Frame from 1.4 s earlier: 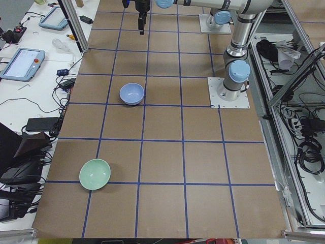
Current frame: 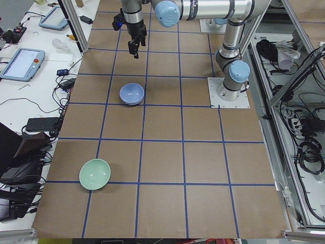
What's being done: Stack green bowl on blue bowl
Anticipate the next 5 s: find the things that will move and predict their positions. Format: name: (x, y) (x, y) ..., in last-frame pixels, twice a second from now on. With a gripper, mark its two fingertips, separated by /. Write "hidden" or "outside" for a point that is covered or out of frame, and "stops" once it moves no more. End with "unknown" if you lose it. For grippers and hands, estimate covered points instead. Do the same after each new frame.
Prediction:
green bowl: (95, 174) (95, 174) (95, 174) (95, 174) (96, 175) (97, 176) (98, 177) (97, 176) (88, 156) (101, 124) (115, 91)
robot gripper: (137, 58)/(144, 46) (125, 98)/(137, 85) (113, 131)/(129, 121) (100, 159)/(119, 153) (100, 171)/(115, 168) (105, 175)/(113, 174) (109, 179)/(112, 178) (108, 176)/(111, 176) (102, 156)/(105, 156) (114, 123)/(117, 123) (127, 90)/(129, 90)

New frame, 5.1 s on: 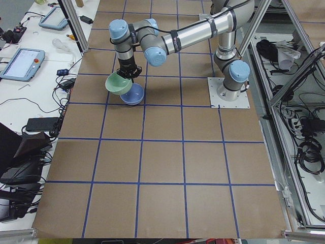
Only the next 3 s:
green bowl: (119, 83) (124, 88) (130, 92) stops
robot gripper: (130, 81)/(133, 81) (135, 86)/(137, 85) (139, 89)/(142, 89) (132, 85)/(145, 83) (138, 72)/(149, 66) (144, 59)/(154, 49) (151, 42)/(152, 39)

